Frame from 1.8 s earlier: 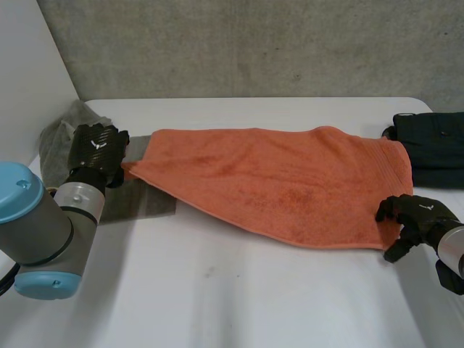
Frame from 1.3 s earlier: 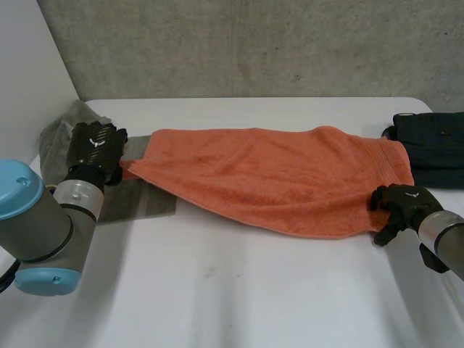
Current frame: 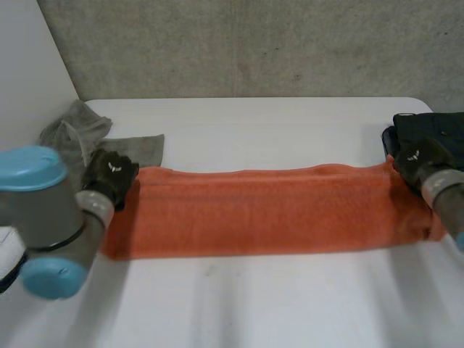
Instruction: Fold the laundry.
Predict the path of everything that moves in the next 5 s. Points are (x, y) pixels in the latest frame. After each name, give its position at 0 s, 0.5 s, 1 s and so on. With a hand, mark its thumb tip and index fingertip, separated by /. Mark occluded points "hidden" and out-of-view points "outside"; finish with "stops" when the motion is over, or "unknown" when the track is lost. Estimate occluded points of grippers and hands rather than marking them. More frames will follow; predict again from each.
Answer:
orange towel: (270, 212) (271, 206) (276, 203) (297, 207) (319, 212) (321, 214) (310, 215) (298, 216) (293, 216) (292, 216) (288, 213)
left robot hand: (129, 194)/(137, 175) (129, 196)/(144, 153) (130, 197)/(150, 135) (131, 199)/(150, 134) (132, 201)/(149, 134) (155, 205)/(172, 138) (193, 211)/(209, 146) (231, 217)/(245, 154) (251, 220)/(268, 158) (252, 220)/(274, 160) (229, 217)/(245, 157)
right robot hand: (403, 181)/(395, 166) (413, 189)/(400, 152) (417, 193)/(398, 139) (395, 178)/(374, 136) (373, 164)/(350, 133) (363, 179)/(340, 147) (360, 214)/(340, 173) (358, 249)/(339, 198) (358, 262)/(341, 210) (359, 260)/(343, 212) (358, 253)/(345, 216)

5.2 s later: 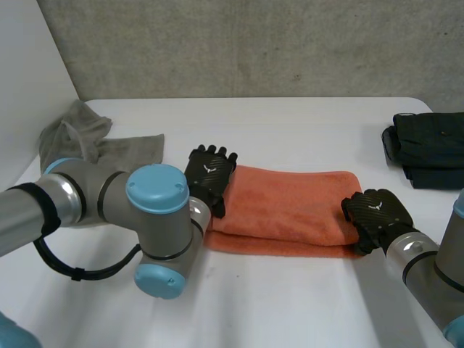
orange towel: (286, 212) (307, 222) (274, 220) (276, 222) (276, 222) (276, 221) (274, 213) (275, 199) (319, 170) (402, 136) (431, 132)
left robot hand: (220, 215)/(234, 156) (199, 212)/(214, 145) (181, 195)/(193, 123) (229, 241)/(237, 176) (241, 223)/(267, 153) (235, 208)/(276, 131) (235, 214)/(275, 137) (236, 212)/(274, 134) (235, 210)/(271, 132) (234, 207)/(269, 129) (233, 198)/(266, 118)
right robot hand: (357, 250)/(347, 217) (378, 225)/(363, 202) (266, 244)/(231, 190) (292, 250)/(272, 194) (305, 255)/(285, 190) (296, 265)/(274, 197) (288, 257)/(269, 198) (290, 227)/(274, 182) (333, 169)/(319, 135) (420, 110)/(410, 80) (463, 104)/(460, 76)

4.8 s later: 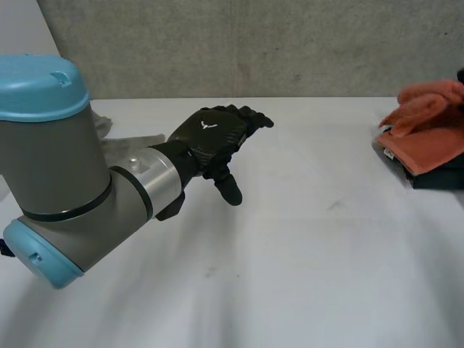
orange towel: (431, 129) (431, 137) (430, 145) (429, 150) stops
grey towel: (104, 168) (104, 168) (104, 168) (104, 168) (104, 168) (105, 168) (175, 177) (250, 214) (270, 226) (271, 225) (274, 209)
left robot hand: (237, 203)/(272, 124) (227, 189)/(258, 109) (218, 176)/(244, 93) (158, 149)/(171, 73) (121, 177)/(132, 134) (134, 174)/(143, 153) (210, 161)/(221, 141) (234, 158)/(257, 100) (240, 177)/(268, 121) (250, 192)/(274, 161) (239, 195)/(261, 169)
right robot hand: (463, 104)/(460, 76) outside outside (338, 159)/(326, 88) (319, 230)/(295, 164) (313, 254)/(287, 190) (337, 237)/(317, 174) (364, 220)/(347, 156) (364, 244)/(345, 180) (358, 259)/(339, 209) (360, 215)/(347, 189)

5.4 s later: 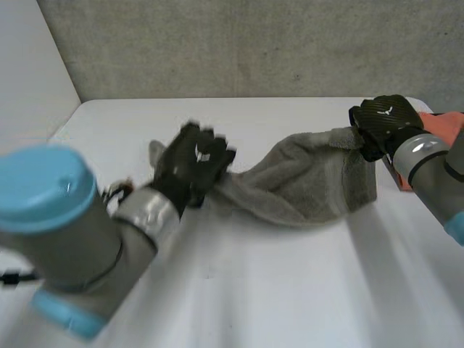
grey towel: (276, 180) (270, 195) (264, 209) (260, 221) (260, 218) (259, 214) (255, 208) (253, 214) (251, 219) (243, 202) (231, 170)
left robot hand: (197, 204)/(233, 155) (188, 210)/(219, 168) (179, 215)/(205, 180) (174, 218)/(195, 191) (159, 193)/(177, 169) (145, 167)/(157, 147) (132, 152)/(138, 136) (121, 178)/(126, 165) (111, 205)/(114, 194) (109, 201)/(112, 190) (114, 176)/(116, 165)
right robot hand: (364, 152)/(355, 132) (364, 202)/(347, 166) (363, 252)/(338, 200) (362, 293)/(330, 228) (365, 284)/(339, 220) (349, 274)/(331, 210) (284, 262)/(276, 198) (328, 241)/(315, 195) (372, 219)/(354, 191) (375, 203)/(357, 181) (351, 192)/(335, 167)

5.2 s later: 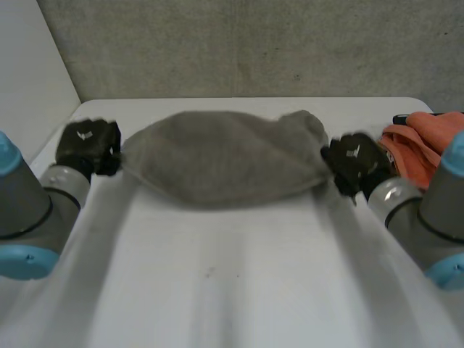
grey towel: (226, 157) (232, 166) (235, 172) (238, 177) (241, 183) (244, 189) (247, 193) (262, 196) (296, 207) (245, 205) (244, 205)
left robot hand: (115, 167)/(117, 154) (114, 172)/(115, 160) (105, 189)/(106, 176) (106, 188)/(109, 176) (117, 172)/(120, 159) (124, 170)/(130, 140) (127, 190)/(137, 127) (132, 204)/(144, 140) (116, 202)/(127, 134) (116, 199)/(127, 132) (185, 215)/(204, 152)
right robot hand: (341, 187)/(326, 161) (344, 213)/(337, 181) (363, 217)/(354, 193) (368, 196)/(357, 180) (358, 169)/(348, 153) (361, 168)/(352, 138) (380, 200)/(373, 149) (406, 200)/(400, 182) (404, 191)/(390, 165) (200, 211)/(179, 186) (288, 239)/(271, 192)

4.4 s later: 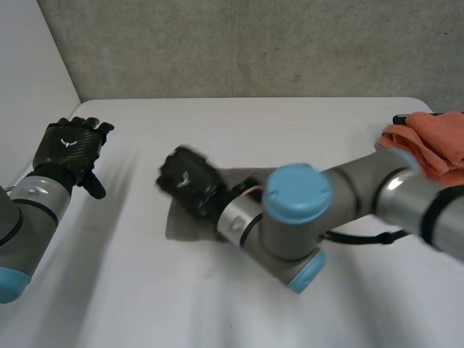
grey towel: (245, 205) (244, 205) (252, 211) (249, 215) (242, 215) (240, 216) (240, 216) (238, 212) (240, 195) (285, 169) (366, 149)
left robot hand: (102, 196)/(112, 128) (171, 212)/(188, 148) (188, 212)/(208, 145) (186, 195)/(205, 124) (207, 220)/(218, 152) (214, 226)/(230, 159) (210, 187)/(245, 111) (213, 190)/(255, 112) (214, 185)/(253, 106) stops
right robot hand: (183, 205)/(160, 185) (270, 234)/(253, 191) (297, 215)/(283, 180) (274, 207)/(257, 159) (271, 223)/(252, 163) (283, 222)/(262, 163) (270, 236)/(244, 173) (244, 256)/(223, 198) (242, 227)/(224, 177) (294, 184)/(280, 152) (382, 144)/(365, 115)

